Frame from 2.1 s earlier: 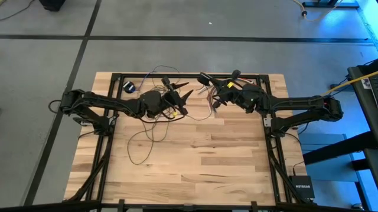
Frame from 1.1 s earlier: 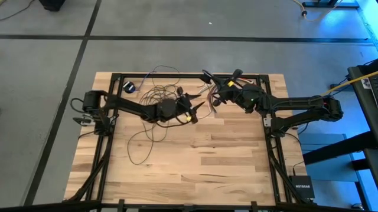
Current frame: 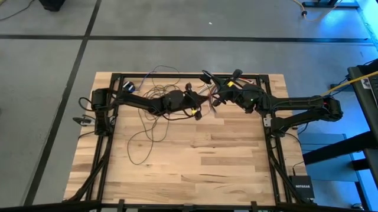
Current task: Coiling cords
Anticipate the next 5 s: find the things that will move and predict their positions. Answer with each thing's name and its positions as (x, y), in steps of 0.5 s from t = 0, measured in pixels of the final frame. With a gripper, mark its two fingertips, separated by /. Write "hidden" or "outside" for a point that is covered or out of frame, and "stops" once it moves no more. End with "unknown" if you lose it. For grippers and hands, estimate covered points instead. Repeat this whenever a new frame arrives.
black power adapter: (206, 78) (201, 82) (198, 86) (199, 89) (199, 93) (203, 96) (210, 99) (211, 103) (210, 98) (209, 96) (208, 93)
robot's left gripper: (209, 97)/(209, 97) (210, 96)/(210, 96) (209, 94)/(209, 94) (209, 93)/(209, 94) (207, 90)/(207, 90) (197, 87)/(197, 87) (193, 90)/(193, 90) (189, 87)/(189, 87) (195, 95)/(195, 96) (204, 90)/(206, 97) (213, 98)/(214, 104)
robot's right gripper: (212, 77)/(212, 77) (207, 81)/(208, 80) (204, 84)/(204, 84) (205, 85)/(205, 84) (202, 89)/(202, 88) (209, 93)/(209, 93) (215, 97)/(215, 97) (214, 101)/(214, 100) (214, 97)/(214, 96) (214, 95)/(214, 94) (212, 90)/(212, 89)

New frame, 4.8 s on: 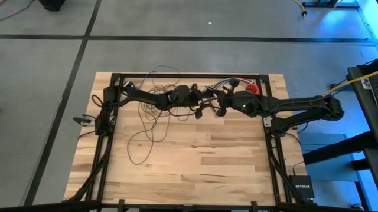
black power adapter: (208, 93) (208, 92) (207, 92) (205, 92) (204, 92) (203, 91) (202, 90) (211, 89) (216, 91) stops
robot's left gripper: (211, 97)/(212, 104) (212, 104)/(212, 111) (216, 101)/(217, 108) (217, 104)/(217, 105) (219, 105)/(219, 106) (222, 100)/(223, 101) (215, 93)/(216, 93) (213, 102)/(213, 102) (210, 106)/(210, 106) (218, 107)/(218, 112) (224, 108)/(224, 112)
robot's right gripper: (213, 91)/(213, 91) (213, 90)/(213, 90) (212, 90)/(212, 90) (211, 91)/(211, 90) (209, 91)/(209, 91) (207, 91)/(207, 91) (208, 88)/(208, 88) (217, 88)/(217, 87) (222, 90)/(222, 89) stops

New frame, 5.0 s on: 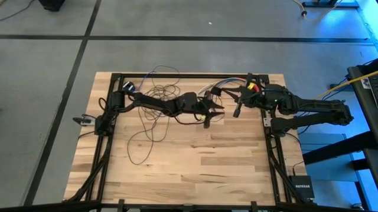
black power adapter: (216, 91) (216, 91) (209, 92) (211, 93) (214, 94) (216, 94) (216, 95) (210, 109) (204, 113) stops
robot's left gripper: (224, 108)/(224, 112) (223, 107)/(223, 107) (225, 106)/(225, 106) (224, 96)/(224, 96) (219, 96)/(219, 97) (214, 96)/(214, 96) (204, 100)/(204, 106) (201, 100)/(201, 106) (201, 103)/(201, 109) (199, 102)/(199, 107) (200, 105)/(200, 108)
robot's right gripper: (222, 90)/(222, 89) (222, 90)/(222, 90) (214, 90)/(214, 90) (210, 93)/(210, 93) (216, 90)/(216, 90) (221, 92)/(221, 91) (221, 93)/(221, 92) (211, 108)/(211, 107) (206, 109)/(206, 109) (208, 107)/(208, 107) (204, 108)/(204, 107)

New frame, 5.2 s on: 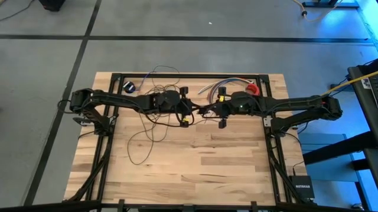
black power adapter: (203, 110) (203, 110) (203, 110) (202, 109) (202, 107) (204, 100) (204, 100) (204, 100) (206, 102) (208, 103) (209, 105)
robot's left gripper: (200, 107)/(200, 107) (199, 107)/(199, 107) (200, 106)/(200, 107) (200, 105)/(200, 105) (199, 104)/(199, 104) (201, 97)/(201, 97) (201, 97)/(201, 97) (201, 97)/(201, 97) (203, 100)/(203, 100) (206, 100)/(206, 100) (207, 99)/(207, 99)
robot's right gripper: (204, 108)/(204, 108) (205, 109)/(205, 109) (205, 106)/(205, 106) (204, 105)/(204, 105) (215, 107)/(215, 101) (216, 109)/(219, 104) (211, 112)/(213, 107) (215, 105)/(215, 104) (218, 97)/(218, 97) (209, 106)/(209, 105) (214, 107)/(216, 102)

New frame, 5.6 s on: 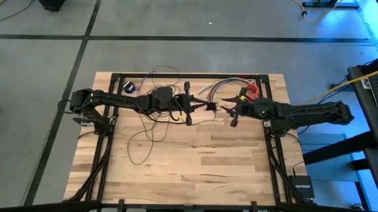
black power adapter: (211, 107) (211, 109) (209, 108) (208, 105) (208, 106) (208, 107) (207, 108) (206, 110) (207, 103) (210, 86) (210, 82)
robot's left gripper: (208, 103)/(208, 103) (208, 105)/(208, 105) (209, 105)/(209, 105) (209, 101)/(209, 102) (209, 102)/(209, 102) (209, 102)/(209, 102) (209, 105)/(209, 105) (209, 105)/(209, 105) (208, 101)/(208, 103) (195, 97)/(196, 104) (211, 101)/(213, 107)
robot's right gripper: (220, 106)/(222, 100) (219, 105)/(221, 100) (221, 102)/(221, 102) (211, 108)/(211, 107) (214, 111)/(215, 103) (219, 115)/(218, 105) (218, 108)/(218, 98) (211, 110)/(211, 104) (211, 103)/(211, 102) (216, 84)/(217, 84) (218, 80)/(218, 80)

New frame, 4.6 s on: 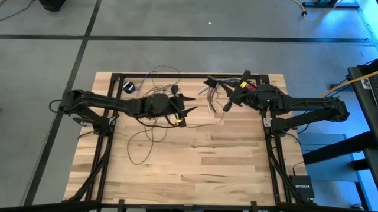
black power adapter: (211, 82) (210, 82) (209, 83) (209, 84) (213, 87) (214, 89) (210, 89) (205, 87) (201, 85) stops
robot's left gripper: (196, 100)/(197, 106) (213, 100)/(215, 105) (216, 99)/(217, 104) (217, 97)/(217, 98) (214, 88)/(214, 88) (204, 80)/(204, 81) (204, 87)/(204, 87) (208, 93)/(208, 93) (209, 94)/(209, 95) (209, 98)/(210, 103) (205, 105)/(205, 110)
robot's right gripper: (218, 81)/(218, 81) (218, 80)/(218, 80) (218, 81)/(218, 80) (216, 82)/(216, 81) (217, 84)/(217, 83) (222, 91)/(222, 91) (221, 86)/(221, 86) (212, 84)/(212, 84) (209, 82)/(209, 82) stops

